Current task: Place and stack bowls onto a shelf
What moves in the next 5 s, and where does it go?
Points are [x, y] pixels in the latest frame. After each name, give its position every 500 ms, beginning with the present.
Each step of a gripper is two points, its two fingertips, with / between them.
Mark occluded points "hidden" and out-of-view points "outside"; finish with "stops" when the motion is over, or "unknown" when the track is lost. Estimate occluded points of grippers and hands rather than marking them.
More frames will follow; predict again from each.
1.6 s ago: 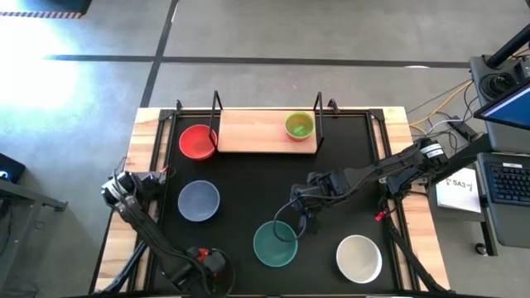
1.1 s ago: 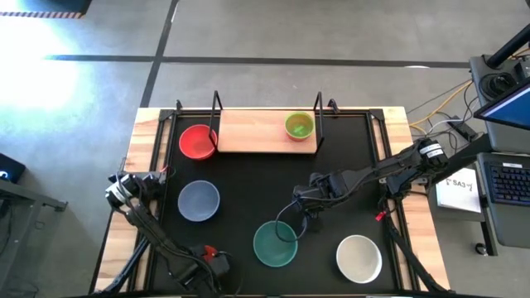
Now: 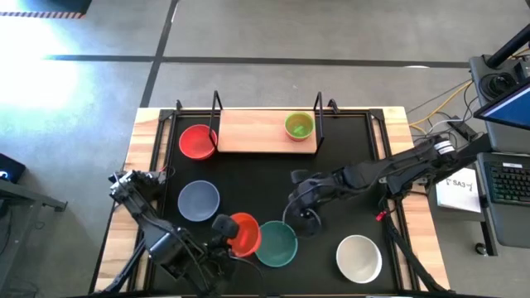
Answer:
small orange bowl: [243, 234] [257, 232] [271, 232] [285, 237] [292, 240] [295, 242] [294, 229] [301, 213] [305, 172] [301, 125] [300, 122]
left gripper: [237, 244]/[234, 248] [252, 241]/[249, 245] [266, 239]/[262, 244] [276, 240]/[273, 244] [281, 239]/[276, 246] [282, 238]/[275, 249] [279, 230]/[270, 248] [278, 219]/[268, 238] [271, 206]/[266, 229] [266, 205]/[264, 228] [263, 210]/[260, 231]
right gripper: [306, 214]/[314, 232] [310, 214]/[319, 232] [312, 217]/[322, 235] [311, 225]/[321, 241] [310, 232]/[319, 244] [310, 237]/[316, 245] [307, 231]/[310, 235] [313, 216]/[316, 221] [314, 178]/[317, 182] [307, 134]/[310, 138] [304, 132]/[306, 136]

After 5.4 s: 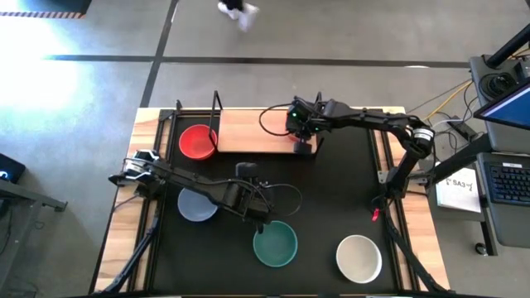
blue bowl: [199, 200] [199, 200] [199, 200] [199, 200] [204, 199] [216, 195] [228, 192] [238, 174] [246, 137] [243, 123] [243, 124]
left gripper: [263, 211]/[259, 233] [260, 214]/[256, 235] [239, 210]/[233, 231] [214, 209]/[207, 229] [210, 209]/[204, 225] [218, 207]/[213, 219] [226, 205]/[223, 213] [235, 189]/[234, 194] [246, 151]/[246, 156] [248, 137]/[248, 142] [248, 138]/[248, 143]
right gripper: [304, 134]/[306, 138] [303, 130]/[305, 141] [306, 131]/[308, 145] [307, 134]/[309, 150] [308, 140]/[309, 157] [309, 149]/[310, 167] [311, 159]/[312, 177] [314, 164]/[316, 183] [320, 163]/[322, 182] stops

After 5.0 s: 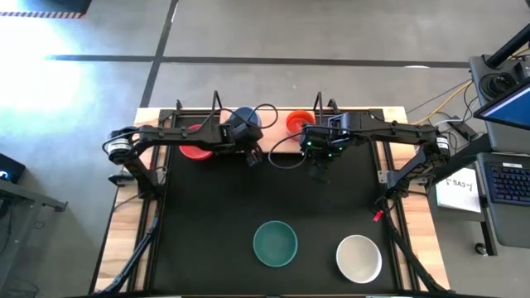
teal bowl: [275, 243] [275, 243] [275, 243] [275, 243] [275, 243] [275, 243] [275, 243] [275, 243] [271, 244] [270, 226] [271, 195]
left gripper: [248, 138]/[248, 143] [247, 141]/[247, 146] [248, 139]/[248, 148] [249, 138]/[250, 150] [250, 155]/[250, 170] [252, 200]/[247, 217] [260, 227]/[249, 240] [264, 237]/[253, 246] [260, 244]/[253, 249] [259, 231]/[254, 235] [260, 207]/[256, 210]
right gripper: [320, 162]/[323, 181] [320, 162]/[323, 181] [320, 162]/[323, 181] [320, 162]/[323, 181] [321, 167]/[324, 186] [321, 179]/[326, 198] [326, 195]/[331, 213] [329, 203]/[335, 222] [330, 205]/[336, 223] [322, 199]/[327, 217] [309, 187]/[314, 205]

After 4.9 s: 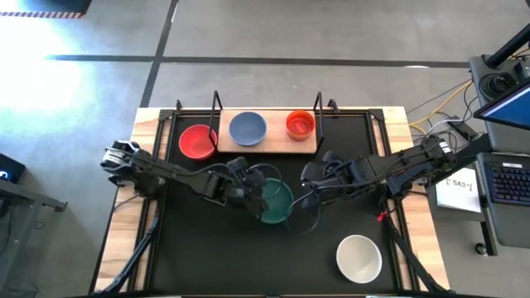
teal bowl: [272, 201] [264, 167] [250, 125] [247, 124] [247, 125] [246, 127] [246, 125] [247, 130] stops
left gripper: [261, 212]/[257, 215] [255, 179]/[251, 182] [243, 131]/[239, 135] [243, 127]/[239, 130] [243, 128]/[239, 131] [242, 129]/[238, 132] [241, 127]/[237, 130] [240, 131]/[236, 134] [242, 131]/[237, 134] [245, 122]/[238, 128] [249, 122]/[239, 129]
right gripper: [310, 190]/[315, 208] [307, 179]/[312, 197] [315, 176]/[320, 194] [316, 181]/[321, 199] [316, 181]/[322, 199] [316, 182]/[322, 200] [316, 182]/[322, 200] [316, 182]/[322, 200] [316, 182]/[322, 200] [318, 184]/[324, 203] [321, 190]/[327, 208]

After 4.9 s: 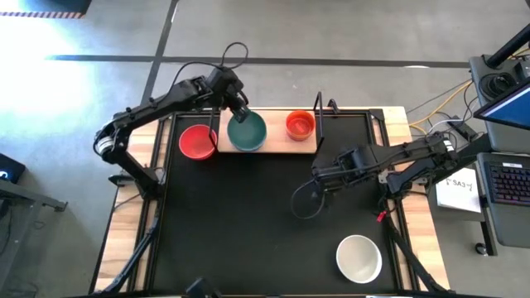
white bowl: [359, 259] [359, 259] [359, 259] [358, 259] [351, 264] [309, 224] [299, 197] [289, 170] [282, 154] [278, 167] [266, 159]
left gripper: [248, 115]/[238, 123] [252, 147]/[241, 153] [257, 180]/[244, 184] [259, 193]/[245, 196] [258, 195]/[244, 198] [257, 198]/[243, 201] [260, 190]/[248, 197] [264, 181]/[252, 192] [266, 173]/[258, 184] [266, 182]/[262, 187] [258, 170]/[254, 173]
right gripper: [319, 186]/[325, 204] [328, 207]/[336, 223] [337, 228]/[347, 241] [342, 241]/[350, 249] [343, 244]/[346, 248] [321, 231]/[325, 235] [313, 204]/[316, 208] [304, 177]/[307, 182] [299, 161]/[302, 166] [298, 166]/[304, 178] [307, 164]/[314, 181]

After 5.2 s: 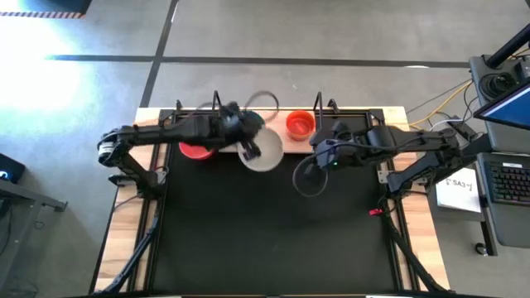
white bowl: [260, 149] [254, 139] [248, 130] stops
left gripper: [253, 156]/[248, 159] [247, 144]/[242, 147] [241, 132]/[236, 136] [245, 122]/[235, 130] [225, 138]/[215, 147] [211, 152]/[198, 162] [211, 151]/[202, 165] [211, 150]/[208, 160] [208, 152]/[205, 158] stops

